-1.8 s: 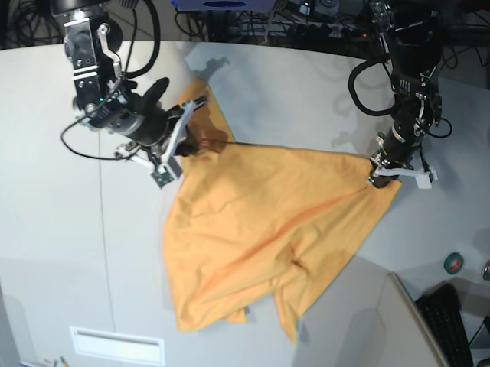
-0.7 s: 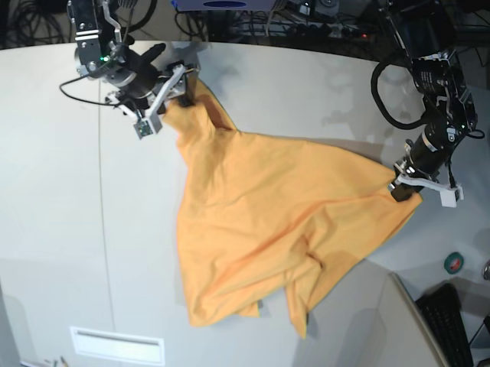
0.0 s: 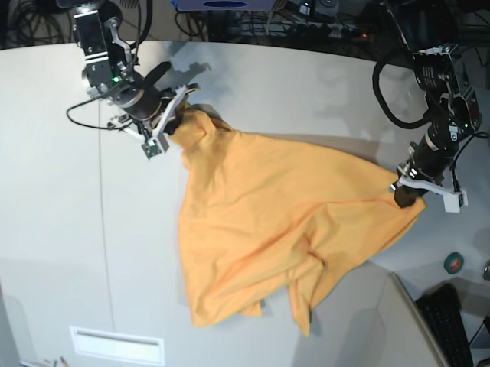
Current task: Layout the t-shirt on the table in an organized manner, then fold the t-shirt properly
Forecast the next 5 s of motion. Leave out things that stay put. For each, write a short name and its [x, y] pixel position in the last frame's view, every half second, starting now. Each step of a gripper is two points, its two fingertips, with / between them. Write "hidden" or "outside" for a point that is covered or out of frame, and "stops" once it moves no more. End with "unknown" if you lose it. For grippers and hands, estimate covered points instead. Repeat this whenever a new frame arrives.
orange t-shirt: [276, 213] [225, 277] [180, 340] [107, 352] [180, 243] [186, 224] [191, 213] [192, 213] [194, 213] [203, 207] [207, 203]
robot's left gripper: [399, 203]/[399, 203] [367, 325]/[366, 325] outside outside [307, 202]/[307, 202] [316, 166]/[316, 166] [347, 142]/[326, 146] [413, 138]/[393, 152] [325, 152]/[325, 152] [365, 149]/[365, 149] [391, 136]/[391, 137]
robot's right gripper: [176, 134]/[174, 135] [111, 220]/[110, 220] outside outside [26, 157]/[25, 157] [47, 106]/[46, 106] [55, 91]/[50, 90] [55, 79]/[41, 77] [49, 135]/[49, 135] [48, 110]/[48, 110] [54, 123]/[43, 119]

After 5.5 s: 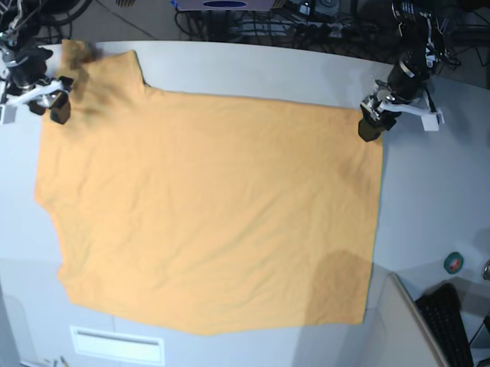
orange t-shirt: [207, 203] [207, 203] [207, 203] [207, 203] [210, 196] [213, 192] [217, 207] [220, 227] [220, 232] [220, 236] [220, 236]
robot's left gripper: [386, 116]/[366, 134] [381, 122]/[368, 133] [371, 124]/[370, 125] [371, 124]/[371, 125] [380, 125]/[379, 126] [387, 125]/[386, 125] [392, 156]/[391, 157] [393, 182]/[392, 183] [387, 205]/[386, 206] [380, 220]/[379, 221] [394, 213]/[374, 239]
robot's right gripper: [57, 125]/[39, 116] [42, 113]/[28, 102] [49, 111]/[36, 100] [65, 102]/[56, 97] [62, 80]/[62, 80] [52, 100]/[52, 100] [42, 168]/[42, 168] [55, 201]/[55, 201] [66, 219]/[65, 219] [66, 225]/[65, 225] [64, 234]/[52, 228]

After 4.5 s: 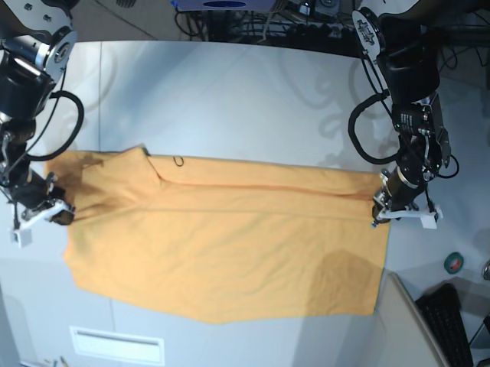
robot's left gripper: [380, 220]/[379, 221] [394, 213]/[374, 239] [413, 157]/[409, 161] [412, 146]/[412, 146] [411, 146]/[411, 146] [411, 147]/[411, 147] [411, 149]/[411, 149] [412, 152]/[392, 174] [397, 180]/[378, 198] [376, 186]/[371, 190] [373, 186]/[373, 186]
robot's right gripper: [66, 225]/[65, 225] [64, 234]/[52, 228] [106, 155]/[91, 152] [139, 157]/[125, 152] [134, 145]/[134, 145] [125, 178]/[125, 178] [107, 232]/[107, 232] [90, 194]/[73, 189] [47, 152]/[37, 138] [51, 152]/[45, 136] [54, 171]/[51, 153]

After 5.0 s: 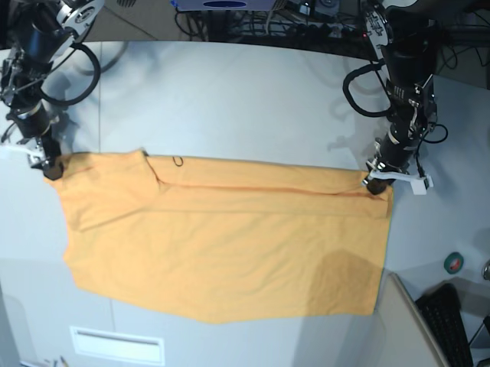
orange t-shirt: [220, 236] [219, 234] [217, 244] [213, 224] [212, 193] [214, 172] [216, 151] stops
robot's left gripper: [373, 186]/[373, 186] [371, 188]/[371, 188] [380, 210]/[380, 210] [377, 190]/[376, 191] [385, 119]/[384, 119] [384, 109]/[383, 109] [385, 109]/[384, 110] [438, 103]/[413, 122] [427, 127]/[426, 127] [425, 128]/[425, 128] [357, 146]/[357, 146]
robot's right gripper: [54, 171]/[51, 153] [51, 162]/[51, 161] [24, 198]/[24, 197] [23, 175]/[23, 174] [26, 103]/[26, 102] [27, 79]/[26, 78] [27, 74]/[27, 73] outside [37, 206]/[25, 193] [51, 203]/[38, 191] [48, 194]/[34, 183]

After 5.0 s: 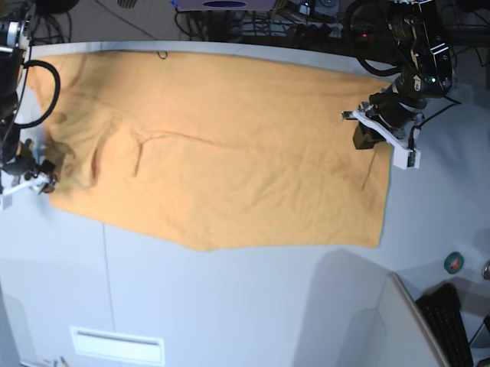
orange t-shirt: [214, 148] [213, 150] [220, 152] [235, 146] [241, 143] [242, 142] [243, 141] [241, 143] [231, 145] [214, 149] [206, 151]
robot's left gripper: [357, 146]/[357, 146] [395, 138]/[395, 138] [394, 132]/[394, 132] [394, 133]/[394, 133] [394, 133]/[394, 133] [395, 130]/[395, 130] [395, 130]/[395, 130] [376, 121]/[375, 121] [365, 119]/[365, 119] [366, 118]/[366, 118] [375, 125]/[374, 125]
robot's right gripper: [48, 194]/[34, 183] [50, 188]/[48, 187] [66, 193]/[65, 192] [113, 115]/[112, 115] [122, 128]/[112, 127] [97, 196]/[73, 179] [108, 181]/[94, 172] [97, 187]/[96, 186] [89, 219]/[88, 218] [74, 282]/[73, 282] [70, 282]/[69, 281]

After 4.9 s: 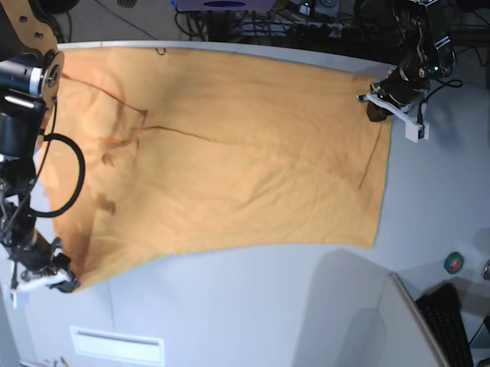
robot's left gripper: [371, 118]/[371, 118] [373, 123]/[373, 123] [373, 129]/[373, 129] [366, 125]/[366, 125] [363, 114]/[363, 114] [364, 113]/[364, 113] [365, 114]/[365, 114] [367, 114]/[367, 114] [367, 125]/[367, 125] [360, 142]/[360, 142] [360, 126]/[360, 127]
robot's right gripper: [66, 293]/[66, 292] [84, 259]/[84, 259] [143, 123]/[143, 123] [143, 125]/[143, 125] [98, 150]/[98, 150] [48, 188]/[47, 188] [108, 126]/[107, 126] [66, 157]/[66, 157] [68, 165]/[68, 165] [85, 168]/[85, 168] [61, 141]/[61, 141]

